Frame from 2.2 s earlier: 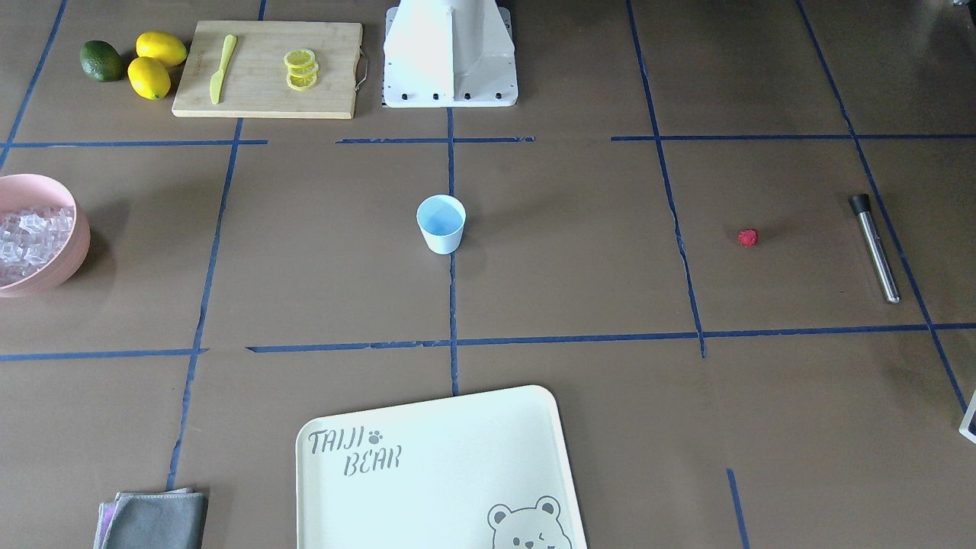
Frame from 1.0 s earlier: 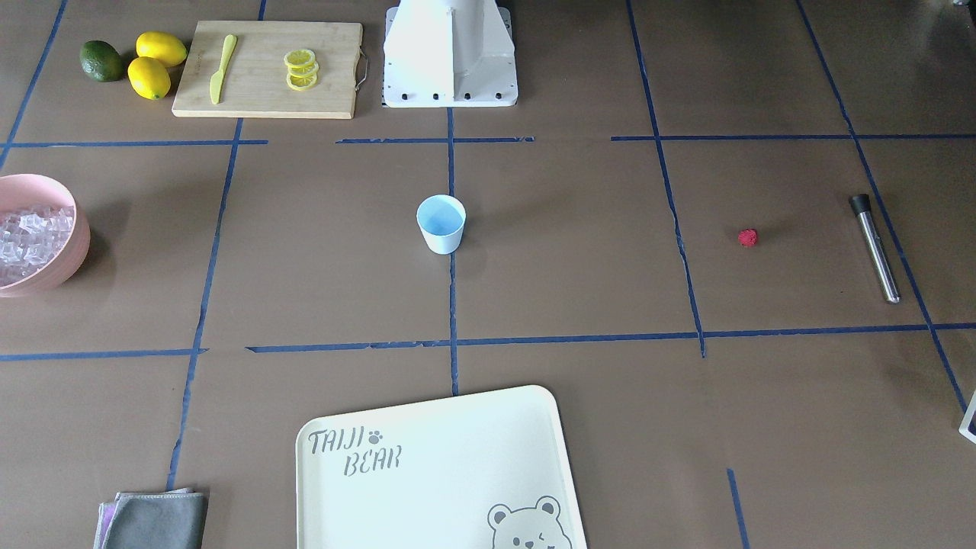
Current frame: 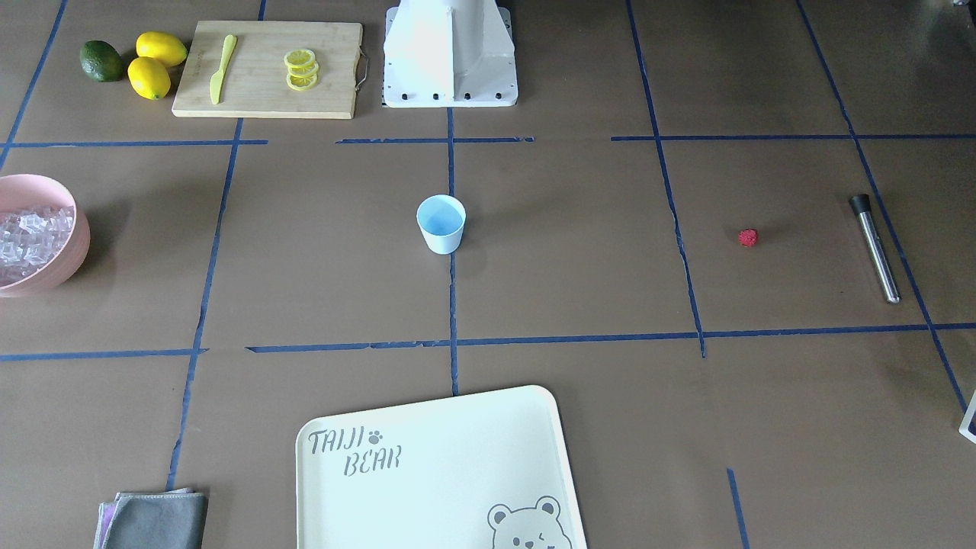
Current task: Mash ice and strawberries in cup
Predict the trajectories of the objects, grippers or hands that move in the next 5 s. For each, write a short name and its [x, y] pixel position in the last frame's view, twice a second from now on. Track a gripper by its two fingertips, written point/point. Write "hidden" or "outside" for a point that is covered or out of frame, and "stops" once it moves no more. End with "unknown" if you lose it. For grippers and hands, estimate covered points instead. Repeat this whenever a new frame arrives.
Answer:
clear ice cube: [49, 232] [49, 232] [49, 232] [49, 232] [49, 232] [49, 232] [50, 229] [52, 224] [90, 212] [195, 202] [351, 201]
robot's right gripper: outside [12, 196]/outside [32, 207]/outside [47, 220]/outside [50, 230]/[6, 216] [54, 234]/[14, 219] [52, 235]/[22, 222] [53, 226]/[40, 221] [80, 201]/[66, 198] [191, 196]/[177, 194] [375, 189]/[360, 186]

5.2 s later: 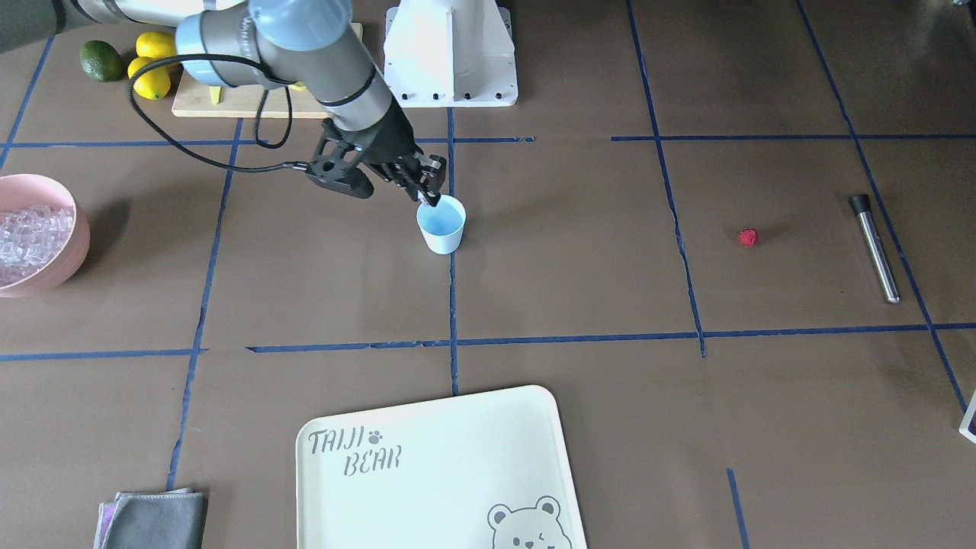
clear ice cube: [427, 200] [434, 213] [441, 226] stops
robot's right gripper: [429, 199]/[414, 195] [461, 207]/[447, 203] [452, 211]/[437, 206] [446, 211]/[406, 197] [302, 205]/[252, 197] [130, 207]/[69, 211] [61, 208]/outside [40, 214]/outside [36, 219]/outside [27, 228]/outside [21, 232]/outside

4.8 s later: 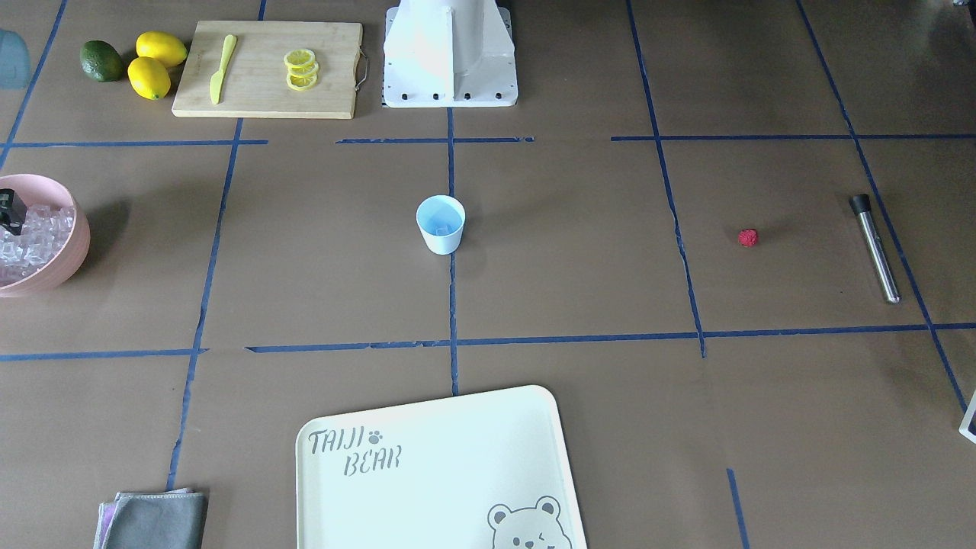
clear ice cube: [8, 236] [6, 236] [5, 235] [64, 221] [173, 205] [272, 204] [370, 203] [434, 212] [439, 230] stops
robot's left gripper: outside outside outside outside outside outside outside outside outside outside/[974, 133] outside/[969, 121]
robot's right gripper: [22, 231]/outside [20, 233]/outside [13, 233]/outside [56, 210]/[41, 212] [210, 195]/[197, 196] [397, 183]/[384, 182] [438, 194]/[426, 193] [446, 199]/[419, 197] [406, 194]/[355, 191] [216, 210]/[159, 215] [65, 231]/outside

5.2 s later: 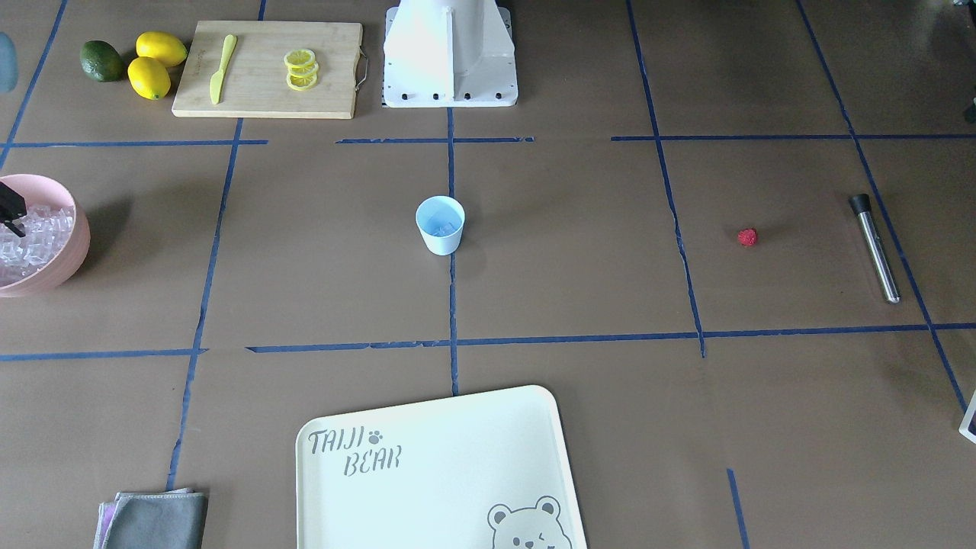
clear ice cube: [21, 247] [21, 247] [21, 247] [21, 247] [21, 247] [21, 247] [88, 232] [227, 199] [357, 192] [432, 200] [440, 223]
robot's right gripper: [29, 234]/outside [27, 240]/outside [38, 241]/outside [48, 239]/outside [48, 242]/outside [30, 246]/[14, 251] [57, 236]/[41, 240] [213, 202]/[199, 204] [399, 179]/[386, 179] [441, 193]/[428, 193] [442, 201]/[426, 200]

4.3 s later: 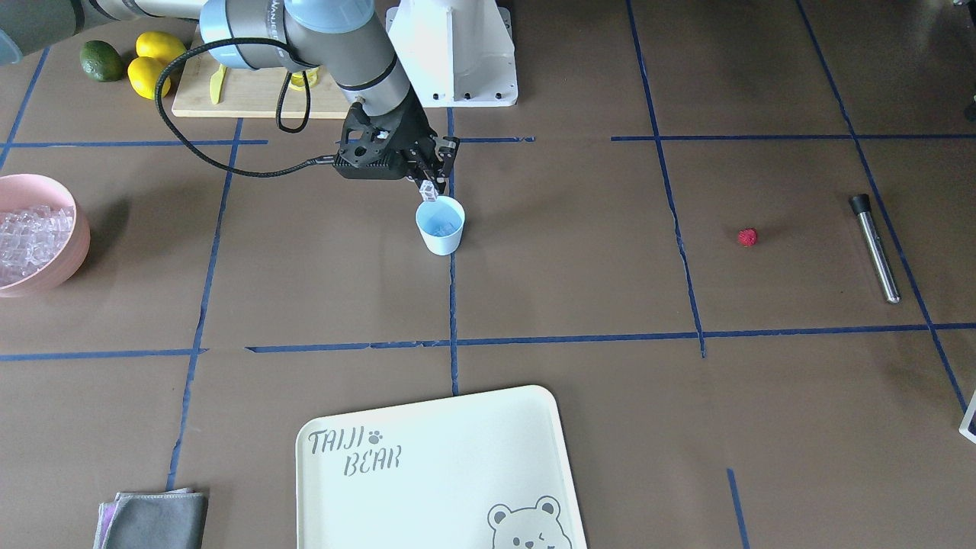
clear ice cube: [429, 191] [437, 213] [442, 227] stops
robot's left gripper: outside/[969, 118] outside/[969, 118] outside/[969, 119] outside/[927, 139] [875, 196]/[822, 189] [815, 250]/[767, 247] [781, 253]/[734, 253] [780, 249]/[733, 250] [780, 246]/[733, 247] [770, 247]/[736, 247] [751, 244]/[737, 245]
robot's right gripper: [437, 187]/[424, 187] [441, 198]/[428, 197] [452, 202]/[415, 199] [375, 201]/[322, 197] [155, 212]/[97, 217] [81, 207]/[20, 215] stops

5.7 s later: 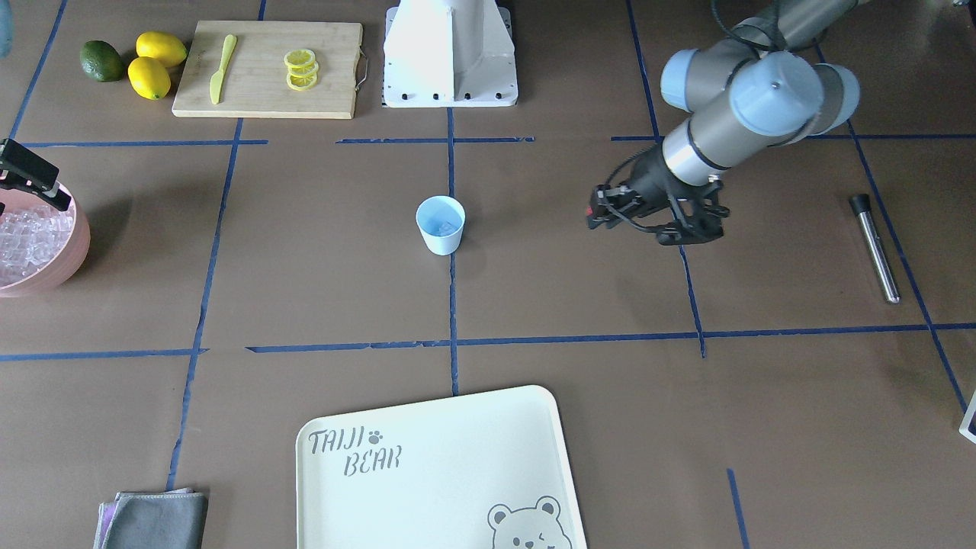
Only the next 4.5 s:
red strawberry: [592, 214] [467, 202] [445, 214] [438, 224] [436, 229] stops
robot's left gripper: [609, 227]/[594, 227] [473, 208]/[458, 208] [451, 206]/[435, 206] [461, 205]/[422, 204] [514, 211]/[472, 209] [728, 224]/[689, 216] [890, 251]/[851, 245] [924, 270]/[886, 269] [917, 272]/[880, 273] [896, 269]/[860, 270]
robot's right gripper: [72, 207]/[12, 215] [69, 206]/[8, 214] [70, 208]/[9, 216] [71, 209]/[10, 217] [65, 208]/[4, 218] [46, 214]/outside stops

